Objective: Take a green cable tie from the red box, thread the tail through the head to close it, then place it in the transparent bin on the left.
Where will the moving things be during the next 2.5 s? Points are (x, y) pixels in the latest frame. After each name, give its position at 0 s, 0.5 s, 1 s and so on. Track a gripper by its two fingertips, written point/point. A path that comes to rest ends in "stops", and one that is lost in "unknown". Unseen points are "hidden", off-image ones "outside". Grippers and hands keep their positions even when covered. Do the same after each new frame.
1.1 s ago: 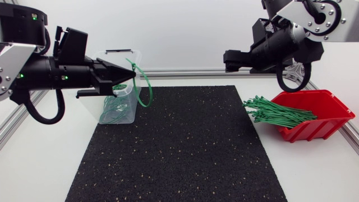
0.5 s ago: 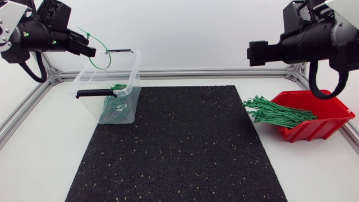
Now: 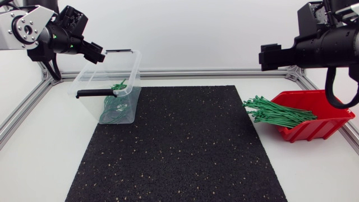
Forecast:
robot's left gripper: (82, 43)/(101, 53) (42, 8)/(78, 24) (2, 20)/(48, 31) outside/(36, 53) outside/(41, 81) (33, 118)/(68, 119)
robot's right gripper: (256, 61)/(290, 57) (280, 53)/(317, 50) (304, 62)/(344, 60) (311, 76)/(353, 75) (312, 89)/(355, 88) (310, 98)/(353, 97)

